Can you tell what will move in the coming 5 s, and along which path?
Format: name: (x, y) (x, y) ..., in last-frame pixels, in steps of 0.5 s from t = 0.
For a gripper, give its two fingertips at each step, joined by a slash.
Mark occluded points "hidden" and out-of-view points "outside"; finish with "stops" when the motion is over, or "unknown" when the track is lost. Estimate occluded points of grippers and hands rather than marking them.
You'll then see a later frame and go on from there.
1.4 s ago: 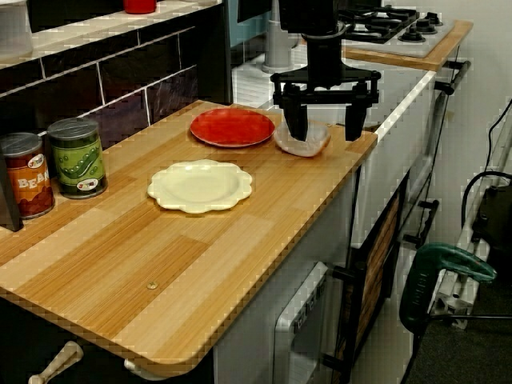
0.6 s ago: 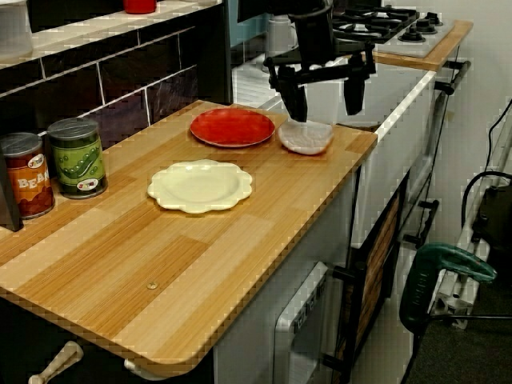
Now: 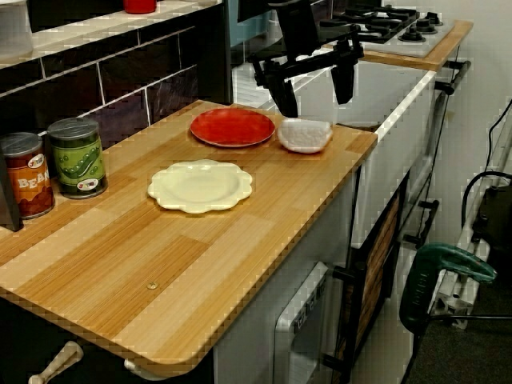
toy salmon sushi: (305, 135) (305, 135) (305, 135) (306, 135) (302, 135) (297, 134) (292, 134) (290, 133) (288, 132) stops
black robot gripper: (291, 116)/(344, 102) (311, 117)/(363, 103) (330, 117)/(382, 105) (350, 118)/(401, 107) (349, 129)/(400, 118) (343, 143)/(393, 132) (337, 156)/(386, 146) (310, 137)/(359, 125) (284, 117)/(332, 104) (266, 105)/(313, 90) (282, 119)/(329, 106)

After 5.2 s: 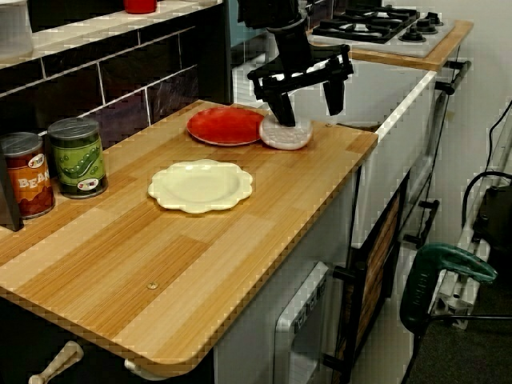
toy salmon sushi: (286, 132) (286, 132) (286, 132) (286, 130) (286, 127) (286, 124) (287, 120) (287, 115) stops
red plate: (229, 126) (229, 126) (229, 126) (228, 125) (226, 125) (224, 125) (221, 125) stops
black robot gripper: (289, 125)/(335, 113) (282, 129)/(329, 116) (275, 134)/(323, 119) (275, 135)/(323, 121) (278, 134)/(326, 121) (282, 133)/(329, 121) (278, 139)/(325, 128) (263, 156)/(309, 144) (271, 149)/(313, 132) (286, 136)/(323, 113) (300, 123)/(333, 94)

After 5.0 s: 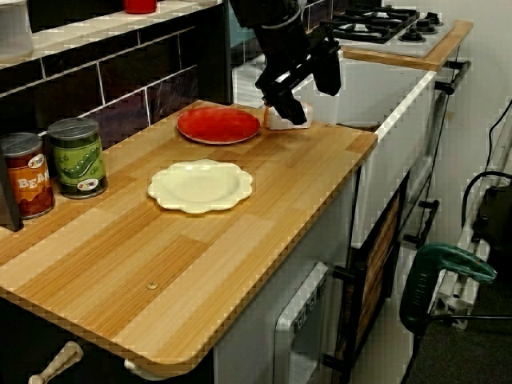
black robot gripper: (300, 123)/(333, 94) (300, 113)/(329, 88) (299, 103)/(325, 82) (292, 100)/(316, 82) (286, 102)/(309, 85) (287, 105)/(310, 87) (289, 108)/(312, 89) (291, 111)/(314, 92) (294, 114)/(317, 95) (295, 118)/(317, 98) (287, 125)/(309, 101)

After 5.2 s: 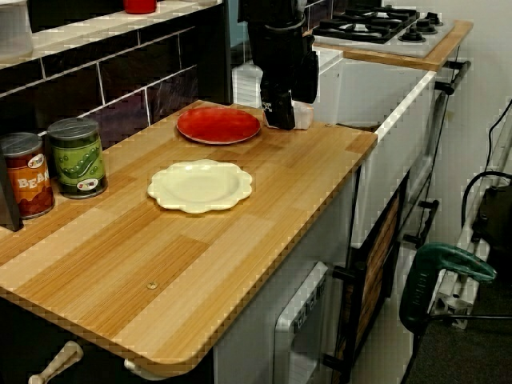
black robot gripper: (284, 128)/(306, 102) (286, 129)/(308, 104) (287, 129)/(310, 106) (285, 131)/(307, 108) (280, 133)/(301, 110) (277, 135)/(299, 111) (276, 139)/(298, 114) (274, 151)/(296, 125) (274, 152)/(298, 127) (277, 131)/(308, 109) (276, 118)/(318, 100)

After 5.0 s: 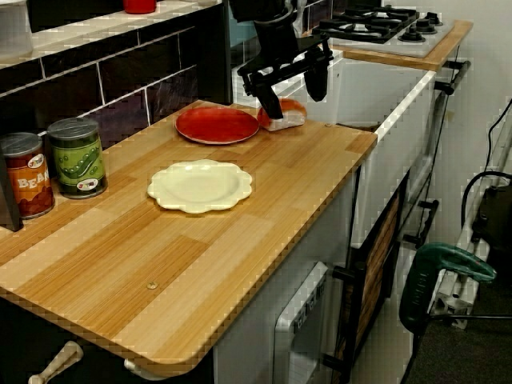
black robot gripper: (276, 118)/(318, 100) (269, 110)/(307, 94) (268, 104)/(304, 90) (275, 101)/(313, 87) (282, 98)/(322, 85) (290, 96)/(332, 84) (301, 97)/(344, 84) (317, 102)/(357, 85) (323, 100)/(361, 81) (327, 97)/(363, 75) (328, 93)/(360, 73)

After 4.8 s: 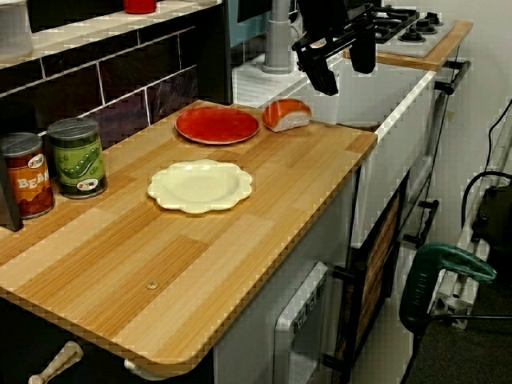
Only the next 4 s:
black robot gripper: (330, 94)/(365, 72) (325, 92)/(354, 74) (320, 89)/(343, 77) (314, 90)/(330, 81) (300, 105)/(311, 92) (296, 112)/(304, 98) (300, 113)/(306, 99) (302, 113)/(308, 99) (301, 109)/(307, 95)

